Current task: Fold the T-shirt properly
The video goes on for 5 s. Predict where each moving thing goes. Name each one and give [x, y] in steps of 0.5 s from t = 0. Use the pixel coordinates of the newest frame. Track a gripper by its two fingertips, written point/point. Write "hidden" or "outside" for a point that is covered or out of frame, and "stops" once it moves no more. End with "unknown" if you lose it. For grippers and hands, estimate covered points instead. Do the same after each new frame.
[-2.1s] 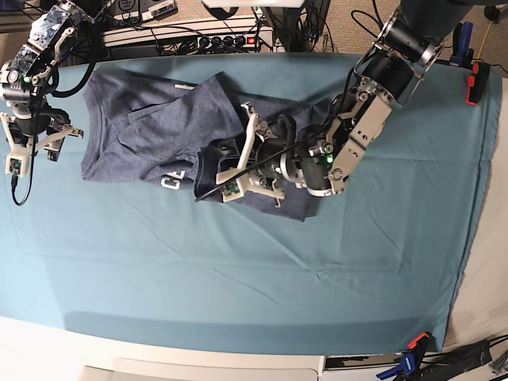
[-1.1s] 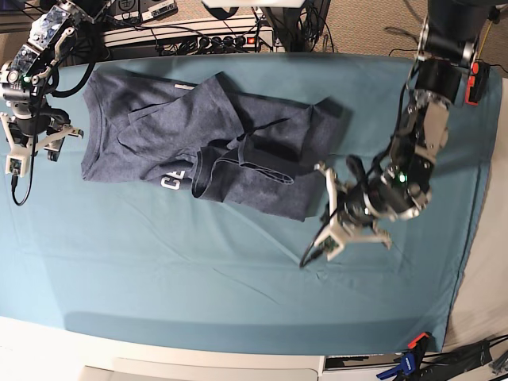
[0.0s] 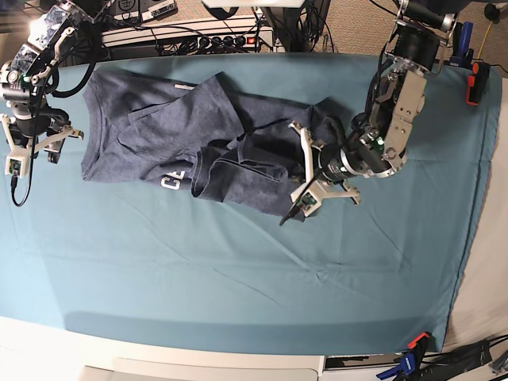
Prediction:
robot's left gripper: [292, 180]/[292, 180] [225, 141]/[225, 141] [250, 187]/[249, 187] [277, 167]/[277, 167] [265, 135]/[264, 135] [229, 106]/[229, 106] [246, 155]/[242, 148] [358, 228]/[350, 219] [467, 262]/[457, 257] [466, 253]/[456, 248] [466, 253]/[456, 248]
robot's right gripper: [61, 153]/[44, 149] [61, 153]/[44, 149] [61, 153]/[44, 149] [61, 153]/[44, 149] [61, 153]/[44, 149] [62, 154]/[44, 150] [52, 154]/[34, 151] [33, 148]/[17, 142] [58, 124]/[45, 107] [111, 139]/[94, 131] [126, 141]/[110, 134]

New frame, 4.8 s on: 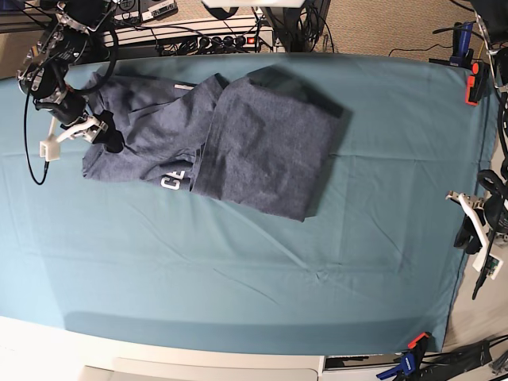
dark blue T-shirt with white lettering: [211, 139] [212, 140] [217, 140] [222, 141] [245, 142] [261, 143] [264, 147] [266, 150] stops
robot's left gripper: [466, 253]/[456, 248] [466, 253]/[456, 248] [468, 253]/[458, 248] [506, 263]/[496, 259] outside outside stops
robot's right gripper: [124, 142]/[108, 134] [128, 136]/[113, 130] [128, 130]/[127, 130] [136, 142]/[135, 142] [204, 142]/[202, 143] [238, 166]/[236, 167] [250, 168]/[248, 168] [273, 164]/[271, 164] [285, 157]/[274, 161] [291, 167]/[279, 172] [319, 174]/[307, 184]

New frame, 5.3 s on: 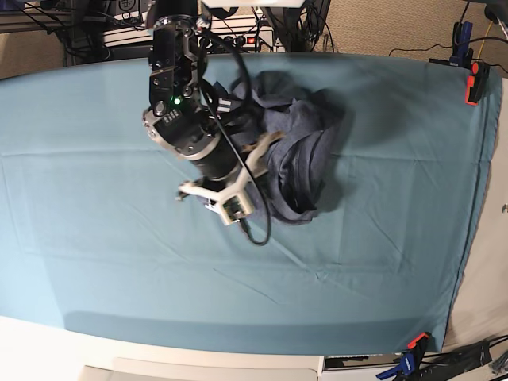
dark blue T-shirt with white lettering: [268, 150] [268, 150] [268, 150] [268, 150] [268, 150] [268, 151] [273, 148] [274, 149] [275, 149] [278, 148] [280, 148]
robot's left gripper: outside [443, 148]/[442, 147] [364, 106]/[364, 106] [303, 82]/[302, 81] [302, 97]/[301, 96] [312, 119]/[312, 119] [316, 135]/[316, 135] [325, 161]/[324, 160] [326, 179]/[326, 179] [386, 170]/[386, 169] [341, 143]/[340, 142]
robot's right gripper: [267, 187]/[253, 195] [167, 224]/[167, 224] [144, 247]/[144, 247] [181, 240]/[180, 240] [200, 204]/[200, 204] [212, 184]/[211, 184] [226, 156]/[226, 156] [216, 110]/[216, 110] [213, 93]/[212, 93] [159, 172]/[158, 173] [169, 208]/[169, 208]

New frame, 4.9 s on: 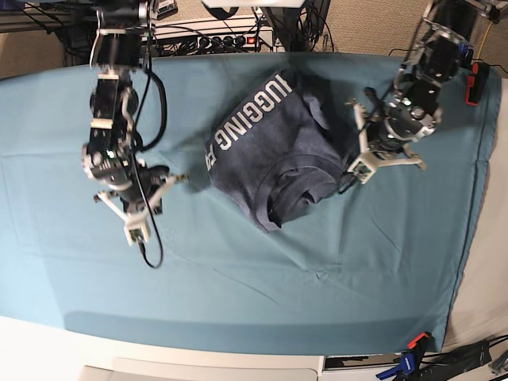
dark blue T-shirt with white lettering: [279, 148] [281, 148] [283, 148] [285, 147] [291, 145] [296, 143] stops
robot's left gripper: [357, 143]/[356, 143] [323, 141]/[322, 140] [320, 147]/[319, 147] [314, 183]/[314, 182] [317, 198]/[316, 197] [403, 225]/[402, 225] [462, 170]/[461, 170] [446, 60]/[445, 60] [431, 12]/[430, 11] outside outside
robot's right gripper: [161, 201]/[160, 201] [207, 196]/[206, 197] [220, 163]/[220, 164] [234, 143]/[234, 143] [244, 118]/[244, 119] [169, 156]/[168, 156] [96, 122]/[95, 122] [60, 56]/[60, 56] outside outside [129, 7]/[129, 7]

